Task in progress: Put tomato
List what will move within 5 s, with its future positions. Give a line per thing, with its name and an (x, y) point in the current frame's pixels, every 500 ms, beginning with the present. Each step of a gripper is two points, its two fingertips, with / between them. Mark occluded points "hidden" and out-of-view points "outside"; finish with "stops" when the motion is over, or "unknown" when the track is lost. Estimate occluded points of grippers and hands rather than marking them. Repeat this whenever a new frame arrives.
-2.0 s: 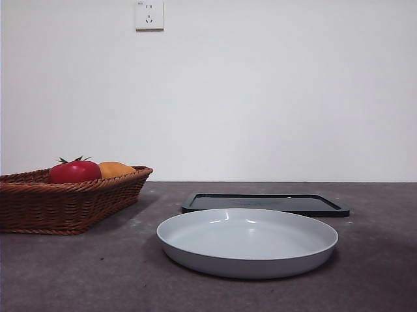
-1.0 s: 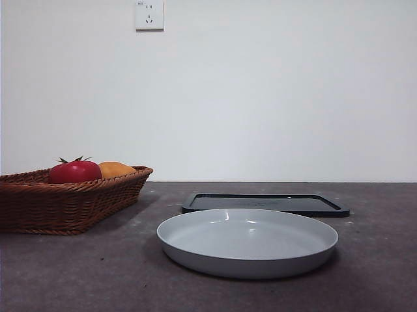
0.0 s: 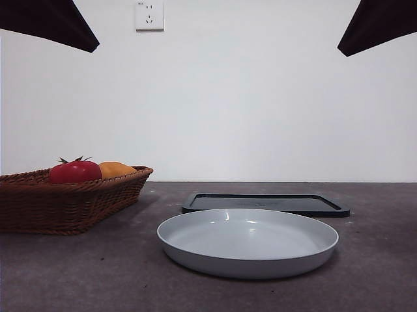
red tomato: (75, 183) (75, 183) (75, 183) (75, 183) (75, 183) (75, 183) (67, 184) (61, 158) (153, 111) (231, 189) (238, 206)
left gripper: (93, 51)/(98, 44) (78, 74)/(119, 15) (77, 75)/(126, 6) (47, 63)/(104, 31) (49, 89)/(102, 84) (55, 166)/(106, 166) (50, 180)/(97, 182) (39, 159)/(95, 163) (127, 114)/(188, 116) (205, 190)/(271, 199) (210, 206)/(288, 216)
right gripper: (339, 48)/(345, 55) (318, 27)/(366, 75) (310, 20)/(367, 76) (304, 15)/(360, 65) (318, 32)/(379, 58) stops

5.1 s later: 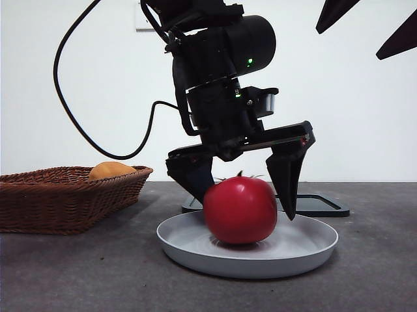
red tomato: (240, 210) (245, 215) (243, 214) (241, 213) (243, 216) (243, 216) (241, 213) (244, 189) (248, 151) (258, 173) (259, 185)
left gripper: (211, 209)/(292, 219) (190, 140)/(261, 134) (96, 67)/(150, 50) (0, 36)/(31, 18) outside outside outside outside outside outside outside
right gripper: (318, 32)/(379, 57) (318, 32)/(379, 57) (318, 32)/(379, 58) (321, 36)/(382, 62) (309, 54)/(371, 82) (270, 89)/(334, 122) (204, 170)/(270, 184) (210, 180)/(273, 179) (223, 155)/(275, 155) (239, 178)/(277, 174) (240, 179)/(281, 178)

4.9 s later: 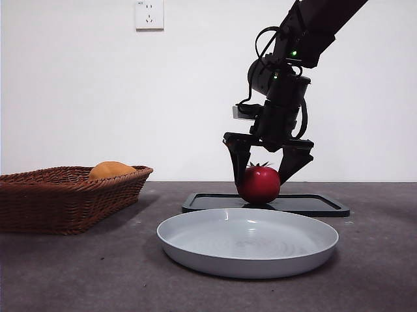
right gripper: (238, 187)/(279, 185) (261, 121)/(309, 124) (300, 67)/(356, 70) outside outside outside outside outside outside outside outside

